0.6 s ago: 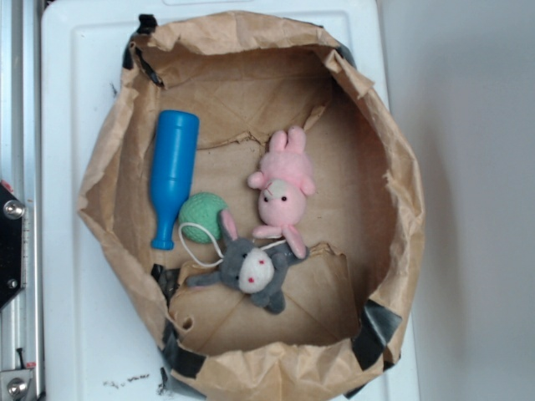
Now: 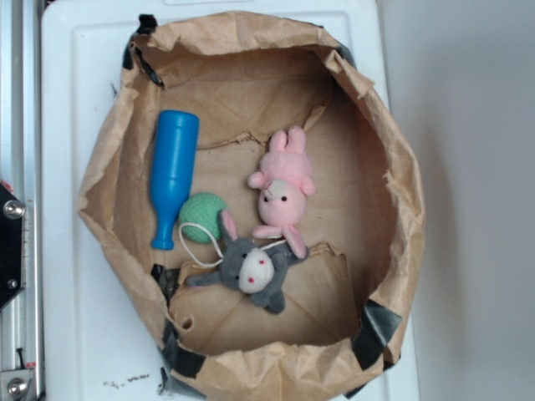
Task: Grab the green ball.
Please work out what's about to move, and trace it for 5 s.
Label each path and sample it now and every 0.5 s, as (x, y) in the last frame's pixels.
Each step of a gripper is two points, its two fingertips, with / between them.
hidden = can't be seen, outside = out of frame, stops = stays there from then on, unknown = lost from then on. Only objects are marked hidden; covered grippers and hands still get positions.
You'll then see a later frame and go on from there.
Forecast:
pink plush bunny: (283, 189) (283, 189) (283, 189) (283, 189) (283, 189) (283, 189) (283, 189) (283, 189) (283, 189) (290, 192) (296, 193)
gray plush donkey: (253, 268) (253, 268) (253, 268) (253, 268) (253, 268) (253, 268) (253, 268) (253, 268) (252, 269) (269, 270) (281, 271)
black robot gripper: outside outside (209, 129)/(201, 219) (213, 133)/(205, 221) (219, 138)/(212, 224) (220, 147)/(213, 229) (215, 171)/(207, 244) (184, 182)/(177, 251) (182, 184)/(178, 251) (229, 188)/(224, 254) (246, 195)/(242, 249)

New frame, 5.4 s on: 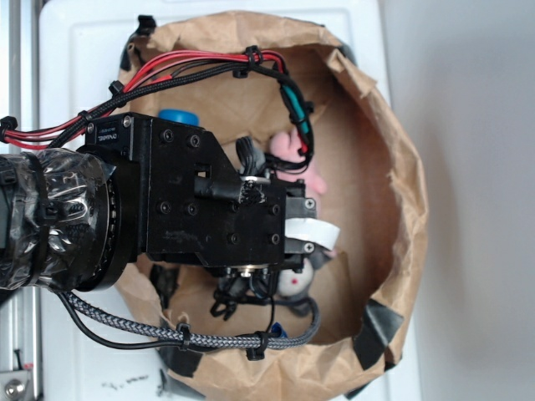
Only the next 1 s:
pink plush bunny: (299, 193) (296, 192) (283, 189)
gray plush donkey: (288, 272) (286, 272) (269, 281)
black robot gripper: (253, 201)/(250, 243) (241, 200)/(238, 243) (219, 199)/(216, 246)

